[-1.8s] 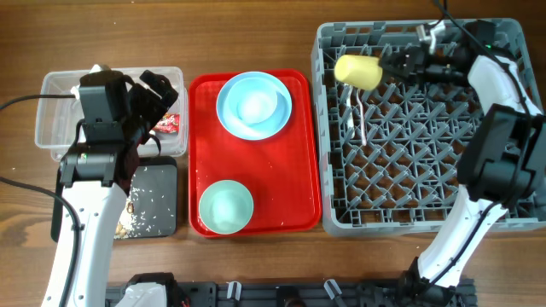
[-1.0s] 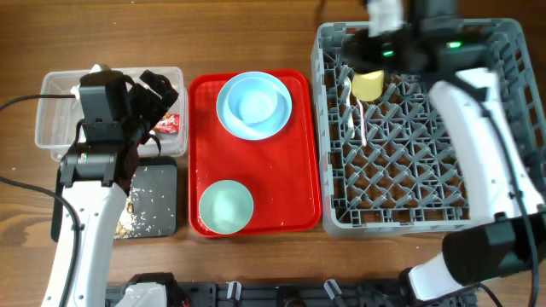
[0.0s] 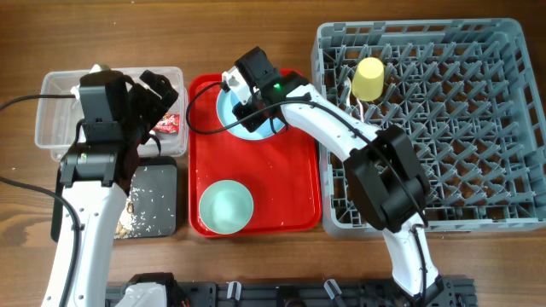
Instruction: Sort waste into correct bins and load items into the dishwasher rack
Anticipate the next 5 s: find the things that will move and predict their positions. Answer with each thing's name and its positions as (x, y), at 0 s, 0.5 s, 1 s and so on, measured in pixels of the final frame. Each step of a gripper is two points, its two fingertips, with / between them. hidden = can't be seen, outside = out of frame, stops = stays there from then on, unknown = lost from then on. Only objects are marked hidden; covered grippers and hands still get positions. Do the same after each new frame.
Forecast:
light blue bowl: (253, 101) (253, 101) (301, 75) (336, 114) (349, 139) (354, 147) stops
robot's right gripper: (240, 117)/(247, 111) (248, 116)/(248, 116) (294, 73)/(294, 73) (348, 106)/(348, 106) (371, 131)/(369, 133) (402, 110)/(403, 113) (341, 134)/(342, 134) (361, 123)/(364, 123) (281, 87)/(284, 86) (265, 136)/(270, 133) (235, 221)/(239, 214)

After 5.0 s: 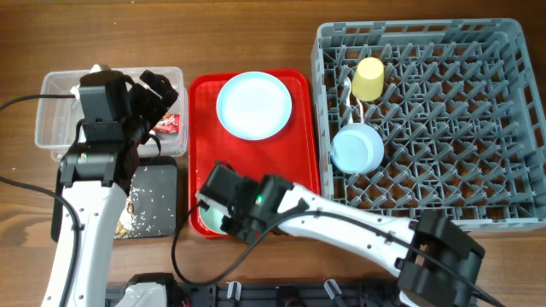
pale green bowl: (226, 206) (246, 190) (266, 173) (271, 170) (290, 156) (366, 91) (386, 103) (401, 114) (406, 119) stops
robot's right gripper: (235, 221)/(239, 214) (258, 181)/(263, 174) (267, 168)/(278, 158) (255, 197)/(263, 188) (253, 184)/(253, 184) (375, 91)/(375, 91) (393, 98)/(393, 98) (417, 109)/(418, 118) (389, 78)/(396, 79) (235, 119)/(246, 107) (245, 140)/(246, 139)

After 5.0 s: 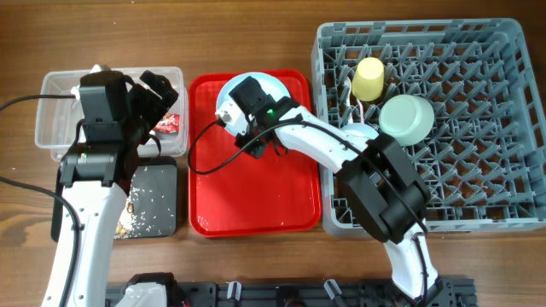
light blue plate: (253, 106) (268, 34) (316, 47) (345, 58) (327, 55) (327, 55) (329, 50) (334, 41) (342, 40) (349, 42) (351, 51)
robot's right gripper: (245, 140)/(246, 139) (260, 56)/(260, 56) (357, 19)/(358, 19) (348, 49)/(348, 49) (357, 52)/(361, 55) (324, 59)/(338, 55) (315, 56)/(333, 51) (330, 47)/(331, 47) (363, 34)/(364, 34) (355, 45)/(356, 45) (355, 62)/(358, 62)

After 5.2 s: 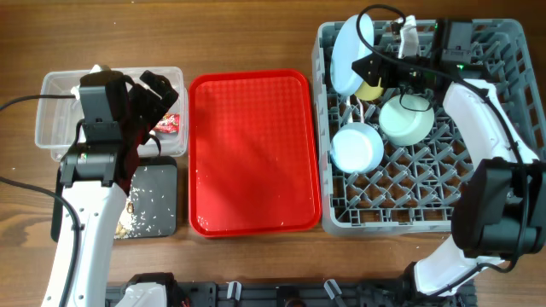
robot's right gripper: (354, 66)/(370, 65) (397, 52)/(435, 52) (403, 59)/(444, 60) (403, 59)/(444, 60) (403, 59)/(444, 60) (403, 59)/(444, 60) (418, 59)/(464, 62) (431, 67)/(507, 41) (402, 149)/(466, 131) (376, 161)/(421, 151) (376, 162)/(420, 152)

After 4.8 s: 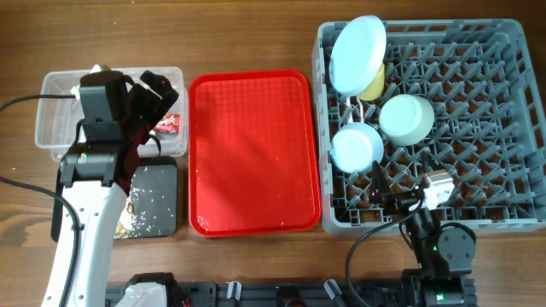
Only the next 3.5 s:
robot's left gripper: (136, 112)/(164, 79) (136, 112)/(164, 79) (138, 165)/(168, 133) (127, 156)/(153, 143) (138, 168)/(170, 156) (129, 163)/(177, 161) stops

